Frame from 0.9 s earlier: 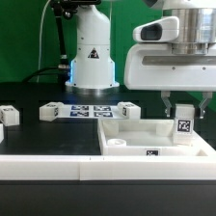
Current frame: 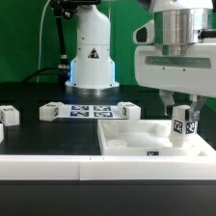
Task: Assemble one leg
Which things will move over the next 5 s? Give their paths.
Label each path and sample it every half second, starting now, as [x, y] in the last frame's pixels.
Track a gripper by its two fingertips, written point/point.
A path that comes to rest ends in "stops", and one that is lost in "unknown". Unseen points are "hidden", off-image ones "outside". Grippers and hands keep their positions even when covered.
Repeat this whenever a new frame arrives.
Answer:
gripper: [175, 117]/[188, 120] [165, 117]/[205, 121] [166, 117]/[206, 118] [166, 118]/[202, 117] [175, 118]/[193, 118] [174, 118]/[191, 119] [178, 117]/[190, 119] [167, 117]/[198, 121] [162, 119]/[203, 120] [168, 121]/[207, 121] [170, 120]/[203, 118]

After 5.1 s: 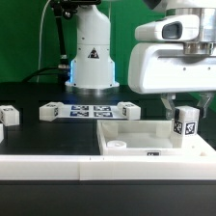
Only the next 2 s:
white table leg with tags: [185, 128] [184, 128] [182, 128] [176, 128] [174, 128]
white square tabletop: [146, 140] [145, 140] [146, 140] [142, 139] [140, 139]
gripper: [173, 120]/[200, 118] [179, 120]/[195, 119] [176, 119]/[194, 120] [166, 119]/[184, 121] [157, 117]/[196, 123]

